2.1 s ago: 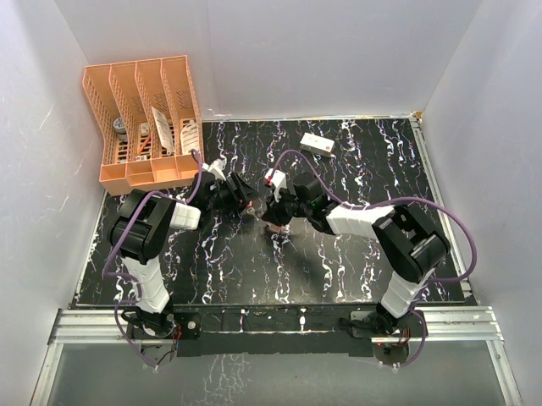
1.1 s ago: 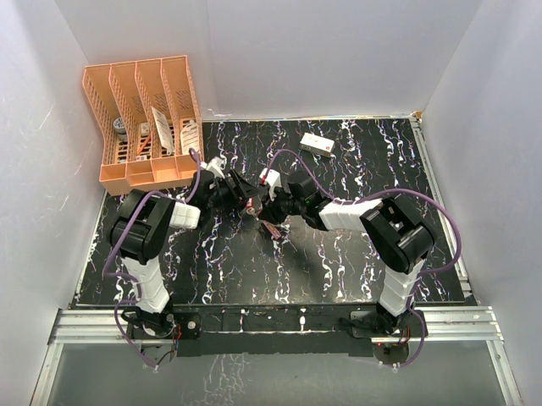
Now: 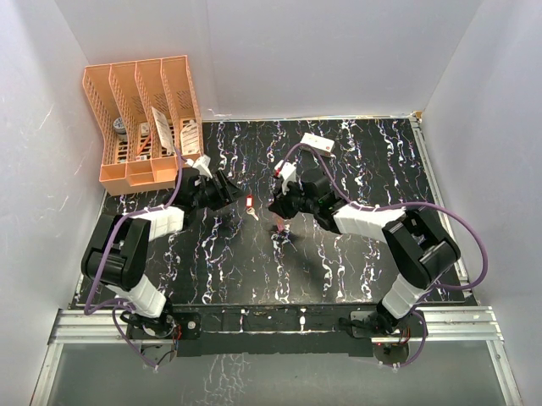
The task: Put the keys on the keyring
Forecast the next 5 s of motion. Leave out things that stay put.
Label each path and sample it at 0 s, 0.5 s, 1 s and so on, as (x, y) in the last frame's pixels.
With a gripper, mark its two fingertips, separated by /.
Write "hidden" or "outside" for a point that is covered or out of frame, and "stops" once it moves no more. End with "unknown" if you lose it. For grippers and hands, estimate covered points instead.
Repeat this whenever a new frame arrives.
key with red tag: (251, 206) (251, 206) (251, 206) (251, 206) (251, 206) (251, 206) (251, 199) (252, 193) (256, 190) (258, 189) (261, 194)
keyring with pink strap: (279, 222) (281, 220) (281, 219) (283, 219) (283, 219) (283, 219) (281, 218) (279, 217) (274, 218) (272, 213) (271, 209)
robot's left gripper: (235, 199)/(245, 194) (241, 206)/(249, 201) (244, 213)/(250, 209) (246, 210)/(251, 207) (247, 208)/(251, 205) (249, 207)/(251, 205) (249, 206)/(249, 206) (249, 189)/(249, 189) (257, 187)/(257, 187) (256, 184)/(256, 184) (260, 188)/(260, 188)

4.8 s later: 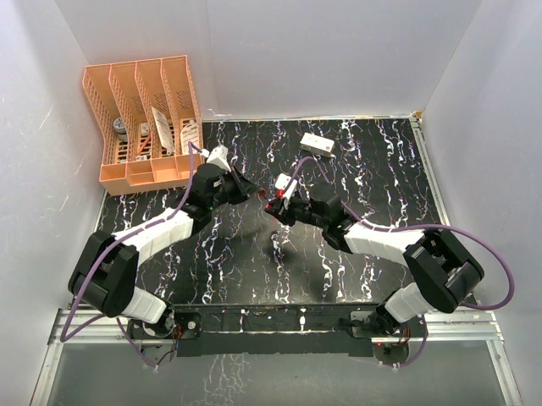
key with red tag: (260, 193) (262, 197) (263, 198) (264, 196) (264, 196) (265, 197) (266, 198) (267, 199) stops
robot's left gripper: (259, 187)/(259, 187) (261, 192)/(261, 192) (262, 194)/(262, 194) (264, 191)/(264, 191) (263, 192)/(264, 192) (264, 191)/(265, 191) (265, 193)/(265, 193) stops

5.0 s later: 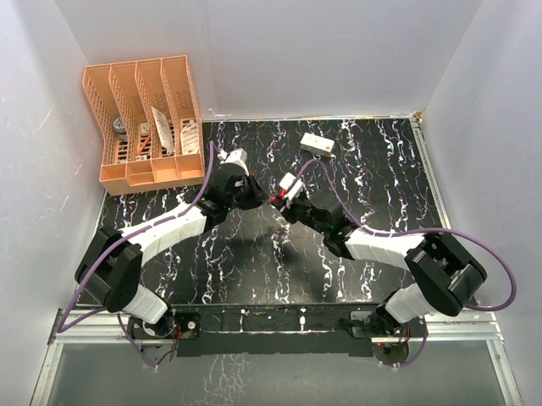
keyring with pink strap: (275, 203) (278, 203) (278, 201) (279, 202) (279, 204) (276, 208) (275, 212) stops
robot's left gripper: (267, 196)/(267, 196) (269, 196)/(270, 196) (269, 194)/(269, 194) (267, 185)/(267, 185) (263, 186)/(263, 186) (260, 195)/(260, 194) (262, 195)/(262, 195) (263, 197)/(264, 197) stops

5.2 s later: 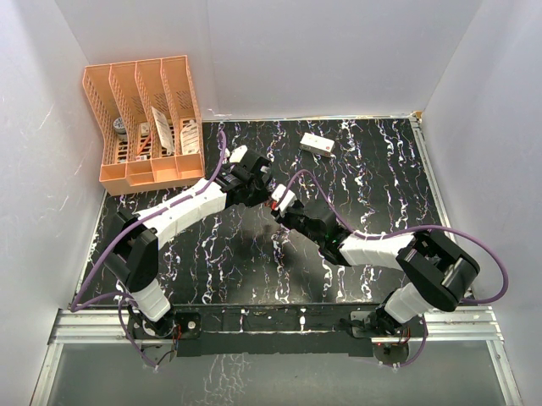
key with red tag: (268, 202) (269, 202) (269, 202) (268, 203) (269, 202) (272, 200) (274, 199) (275, 198) (276, 196) (273, 195) (273, 192)
keyring with pink strap: (276, 216) (276, 215) (276, 215) (276, 212) (276, 211) (278, 210) (280, 208) (281, 206) (282, 203) (283, 199) (282, 198)
robot's left gripper: (265, 198)/(265, 198) (266, 199)/(266, 199) (266, 198)/(266, 198) (266, 199)/(266, 198) (266, 198)/(266, 198) (267, 197)/(267, 197) (270, 195)/(270, 195) (271, 195)/(271, 195) (272, 193)/(272, 193) (269, 190)/(269, 190) (268, 186)/(268, 186)
robot's right gripper: (270, 206)/(274, 202) (270, 206)/(273, 201) (270, 206)/(273, 202) (270, 204)/(274, 200) (272, 203)/(275, 199) (276, 201)/(280, 197) (280, 201)/(284, 197) (281, 199)/(285, 195) (282, 197)/(286, 193) stops

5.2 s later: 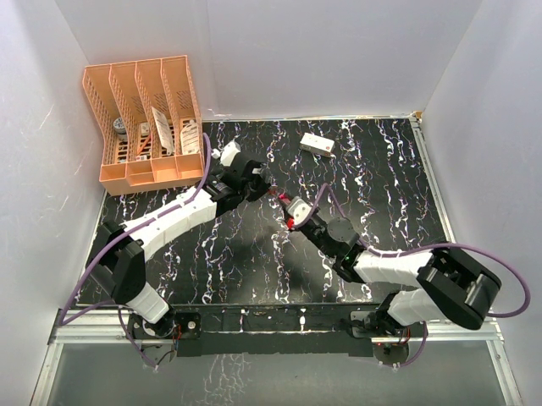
key with red tag: (273, 191) (277, 197) (274, 199) (270, 189) (266, 199) (264, 205) (263, 206) (245, 202) (227, 199) (224, 201) (222, 203)
keyring with pink strap: (282, 198) (279, 212) (284, 209) (288, 206) (287, 207) (277, 219) (267, 225) stops
robot's left gripper: (269, 185)/(269, 185) (273, 192)/(274, 191) (272, 193)/(272, 193) (264, 187)/(264, 187) (264, 196)/(264, 196) (265, 201)/(265, 201) (264, 201)/(264, 201) (241, 197)/(241, 196) (221, 197)/(221, 197) stops
robot's right gripper: (279, 198)/(283, 194) (276, 213)/(279, 208) (281, 210)/(284, 206) (284, 205)/(287, 201) (284, 207)/(286, 203) (280, 212)/(281, 209) (278, 212)/(278, 210) (268, 206)/(271, 201) (260, 220)/(265, 212) stops

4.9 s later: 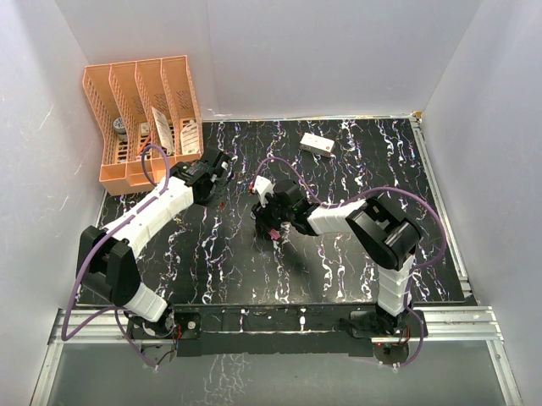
keyring with pink strap: (268, 228) (268, 228) (267, 228) (273, 225) (279, 225) (285, 233) (289, 242) (288, 245) stops
robot's left gripper: (218, 198)/(218, 198) (218, 199)/(218, 199) (221, 199)/(221, 199) (223, 198)/(223, 198) (227, 200)/(227, 200) stops
robot's right gripper: (256, 222)/(262, 214) (256, 219)/(259, 215) (260, 217)/(261, 216) (263, 212)/(264, 211) (270, 213)/(271, 212) (270, 222)/(271, 221) (272, 241)/(272, 239) (271, 233)/(275, 228) (267, 232)/(275, 225) (270, 241)/(277, 234) (273, 243)/(279, 237)

